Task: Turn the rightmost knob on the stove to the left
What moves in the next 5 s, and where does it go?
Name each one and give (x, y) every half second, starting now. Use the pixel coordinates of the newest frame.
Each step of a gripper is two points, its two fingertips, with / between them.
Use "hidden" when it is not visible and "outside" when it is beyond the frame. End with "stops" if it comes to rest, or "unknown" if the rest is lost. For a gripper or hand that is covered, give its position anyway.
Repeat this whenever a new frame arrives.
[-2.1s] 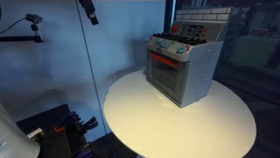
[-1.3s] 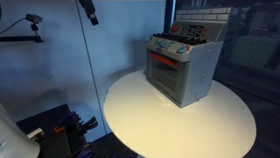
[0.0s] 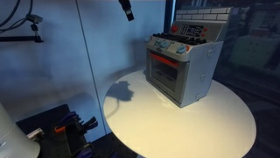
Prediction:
gripper: (131, 21)/(129, 13) (145, 26)/(143, 17) (147, 26)/(145, 16) (157, 27)/(155, 16) (166, 37)/(165, 25) (173, 43)/(171, 30) (178, 46)/(177, 33) (180, 48)/(179, 35) (180, 48)/(180, 35) stops

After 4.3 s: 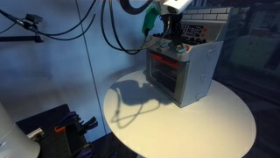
gripper: (181, 48)/(181, 35) (182, 49)/(182, 36) (181, 49)/(181, 36) (182, 49)/(182, 36) (183, 50)/(183, 42) (183, 51)/(183, 46) (183, 51)/(183, 46) (183, 50)/(182, 46) (183, 50)/(181, 46) stops

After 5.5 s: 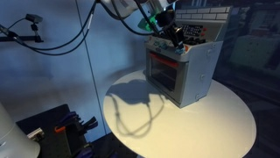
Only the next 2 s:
gripper: (182, 48)/(178, 47) (184, 33)/(174, 31) (163, 32)/(155, 29) (139, 31)/(134, 29) (129, 29)/(125, 27)

